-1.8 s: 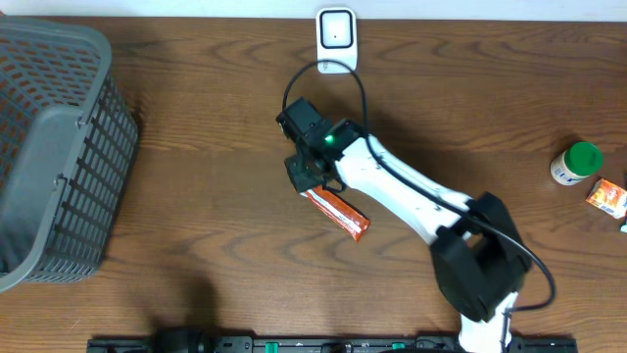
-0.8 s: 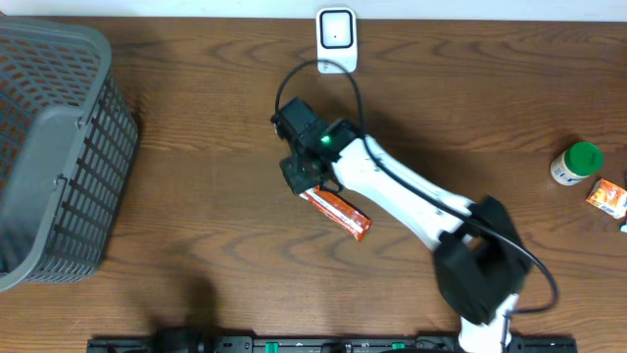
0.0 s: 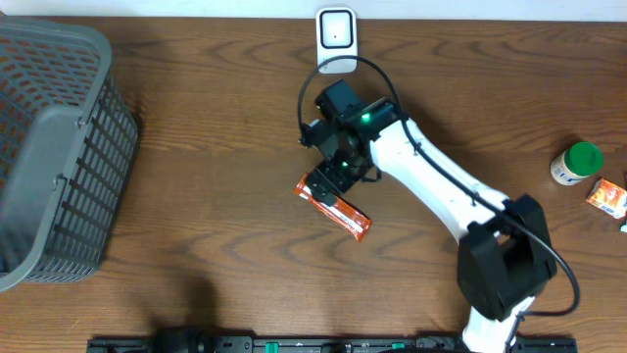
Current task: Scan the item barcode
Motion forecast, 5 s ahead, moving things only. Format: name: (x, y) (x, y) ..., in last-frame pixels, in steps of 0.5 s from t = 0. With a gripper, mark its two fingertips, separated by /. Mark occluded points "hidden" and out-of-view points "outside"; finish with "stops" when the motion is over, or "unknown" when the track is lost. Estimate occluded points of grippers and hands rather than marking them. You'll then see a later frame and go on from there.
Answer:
red-orange snack bar: (332, 207) (332, 207) (330, 209) (329, 211) (329, 211) (331, 205) (327, 194) (321, 168) (326, 157) (336, 151) (291, 20)
robot's right gripper: (316, 199)/(348, 170) (314, 219)/(335, 192) (311, 213)/(324, 196) (304, 215)/(318, 197) (307, 215)/(319, 199) (317, 201)/(317, 201) (318, 178)/(318, 178) (319, 139)/(319, 139) (329, 139)/(329, 139) (332, 126)/(332, 126) (303, 31)/(303, 31)

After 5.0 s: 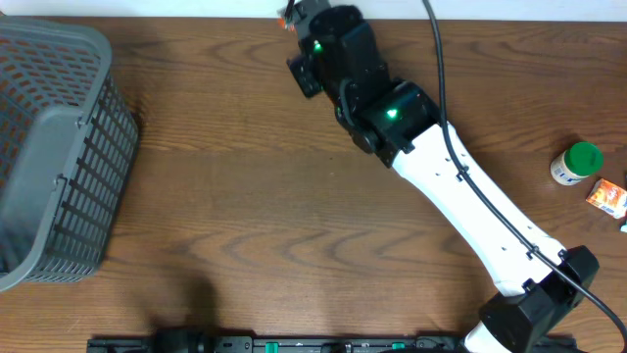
red-orange snack bar: (291, 20) (299, 16) (307, 13) (324, 13) (328, 14) (355, 12) (437, 33) hidden (622, 186) (596, 171) (595, 168)
robot's right gripper: (303, 31)/(303, 31) outside (293, 9)/(293, 9) (309, 11)/(309, 11) (312, 9)/(312, 9) (321, 6)/(321, 6) (425, 13)/(425, 13) (624, 92)/(624, 92) outside (612, 148)/(612, 148) (579, 131)/(615, 159)

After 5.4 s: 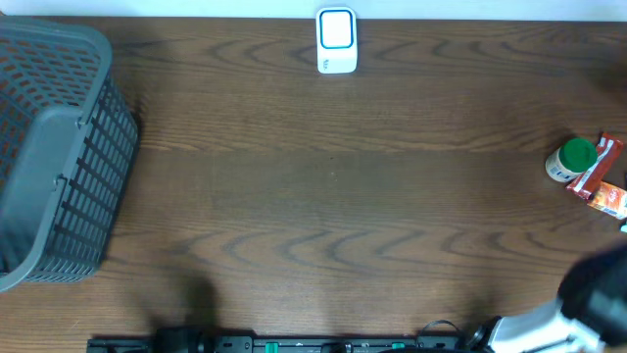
robot's right gripper: outside outside (496, 315)/(590, 312) (483, 329)/(559, 322) (491, 318)/(571, 313) (479, 236)/(566, 196) (456, 214)/(526, 184) (461, 192)/(523, 182) (455, 201)/(509, 197) stops

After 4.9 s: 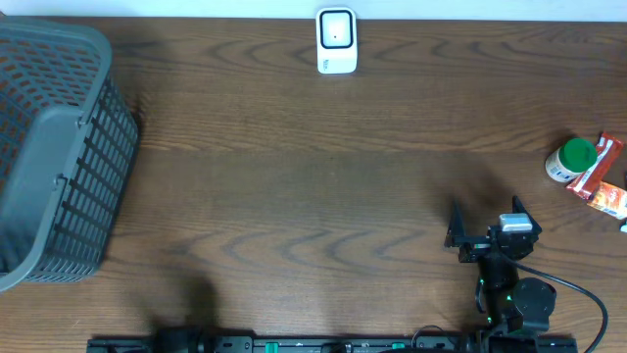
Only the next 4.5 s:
robot's left gripper: outside/(109, 351) outside/(109, 351) outside/(109, 351) (37, 335)/(103, 305) (113, 214)/(167, 203) (144, 205)/(191, 198) (157, 204)/(201, 199) stops

